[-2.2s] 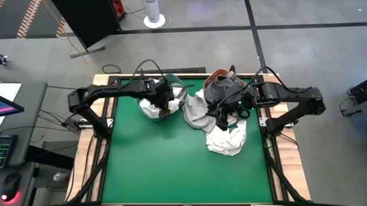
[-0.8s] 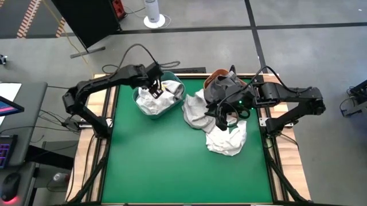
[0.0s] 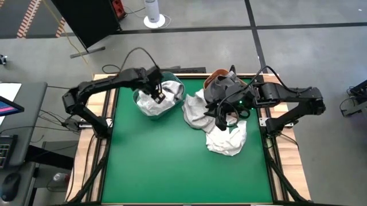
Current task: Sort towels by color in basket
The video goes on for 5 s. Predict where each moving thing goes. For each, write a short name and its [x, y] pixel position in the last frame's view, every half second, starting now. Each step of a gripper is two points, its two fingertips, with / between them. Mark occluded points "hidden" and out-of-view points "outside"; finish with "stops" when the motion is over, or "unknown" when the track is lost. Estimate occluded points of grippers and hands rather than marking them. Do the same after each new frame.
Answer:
robot's left gripper: [153, 91]/[157, 95] [149, 83]/[154, 87] [150, 95]/[154, 98] [153, 83]/[158, 86] [153, 92]/[157, 95] [163, 97]/[167, 99] [160, 87]/[164, 90] [166, 87]/[171, 88] [167, 96]/[171, 95] [171, 89]/[175, 89] [173, 95]/[177, 99]

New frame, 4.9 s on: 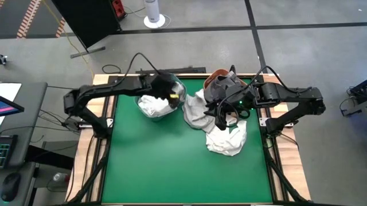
robot's left gripper: [176, 93]/[179, 96] [171, 106]/[174, 112] [164, 93]/[168, 97] [164, 101]/[168, 105] [161, 98]/[165, 101] [164, 86]/[168, 89] [159, 93]/[162, 97] [150, 89]/[154, 94] [147, 90]/[150, 94] [141, 89]/[145, 94] [157, 81]/[161, 86]
robot's right gripper: [205, 113]/[206, 107] [205, 113]/[206, 107] [205, 116]/[206, 109] [205, 116]/[206, 109] [205, 115]/[206, 108] [199, 111]/[201, 104] [191, 119]/[192, 113] [193, 113]/[193, 107] [196, 128]/[194, 121] [197, 126]/[197, 126] [196, 108]/[196, 107]

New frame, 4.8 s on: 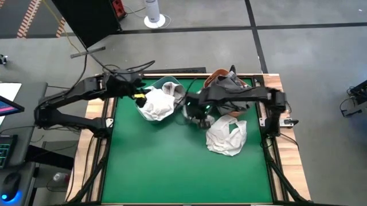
light grey towel: [198, 110] [194, 107] [195, 96] [188, 92] [174, 87] [165, 91] [165, 98] [162, 103] [163, 104] [165, 102] [166, 101]
robot's left gripper: [146, 85]/[150, 90] [176, 79]/[179, 85] [196, 81]/[198, 90] [197, 80]/[198, 84] [177, 68]/[177, 68] [173, 73]/[173, 73] [164, 89]/[164, 89] [157, 101]/[157, 101] [162, 101]/[162, 101] [165, 102]/[165, 102] [165, 101]/[167, 101]
robot's right gripper: [197, 119]/[197, 119] [198, 90]/[198, 89] [192, 78]/[192, 77] [190, 72]/[190, 71] [195, 76]/[196, 69] [196, 77]/[199, 68] [198, 81]/[200, 72] [198, 80]/[200, 71] [197, 85]/[199, 76] [196, 96]/[197, 86] [198, 106]/[198, 95]

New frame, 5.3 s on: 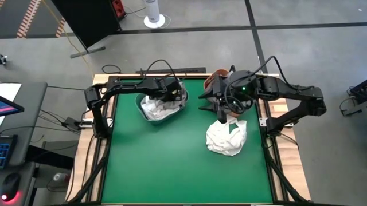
white towel: [226, 136] [226, 136] [226, 136] [226, 136] [226, 136] [226, 136] [225, 136] [222, 136] [210, 132] [203, 117] [209, 100]
robot's left gripper: [167, 98]/[172, 98] [164, 95]/[171, 97] [164, 83]/[171, 87] [159, 95]/[165, 99] [158, 95]/[164, 99] [165, 81]/[172, 86] [164, 76]/[170, 82] [158, 68]/[166, 74] [191, 88]/[193, 97] [200, 101]/[202, 109] [208, 95]/[211, 103]
robot's right gripper: [199, 109]/[199, 98] [204, 109]/[204, 98] [205, 109]/[204, 99] [205, 111]/[204, 100] [206, 111]/[205, 101] [217, 125]/[216, 116] [232, 144]/[230, 135] [231, 145]/[230, 143] [212, 129]/[212, 129] [207, 102]/[207, 102] [202, 85]/[203, 85]

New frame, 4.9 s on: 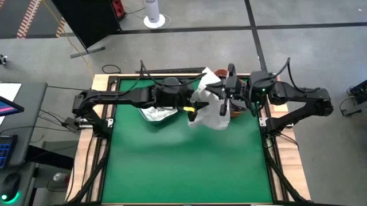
white towel: [209, 102] [210, 95] [185, 85] [173, 91] [165, 84] [152, 68] [158, 92] [162, 99] [162, 99] [162, 103] [162, 104]
robot's left gripper: [205, 95]/[208, 103] [210, 88]/[210, 89] [184, 71]/[184, 71] [162, 78]/[162, 78] [147, 69]/[147, 70] [137, 51]/[137, 51] [156, 72]/[156, 72] [167, 87]/[167, 87] [168, 99]/[168, 99] [167, 101]/[171, 101] [161, 96]/[169, 97]
robot's right gripper: [204, 87]/[204, 87] [201, 89]/[202, 86] [204, 94]/[207, 83] [207, 93]/[210, 83] [211, 97]/[214, 88] [210, 96]/[214, 87] [209, 97]/[212, 88] [209, 104]/[211, 94] stops

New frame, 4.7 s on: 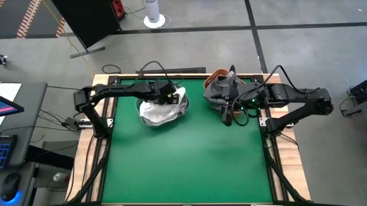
robot's left gripper: [165, 100]/[171, 100] [158, 94]/[165, 95] [167, 78]/[172, 77] [173, 93]/[179, 92] [168, 100]/[174, 101] [165, 87]/[172, 88] [167, 105]/[173, 106] [168, 99]/[174, 100] [161, 90]/[166, 94] [166, 82]/[172, 85] [166, 98]/[172, 100]

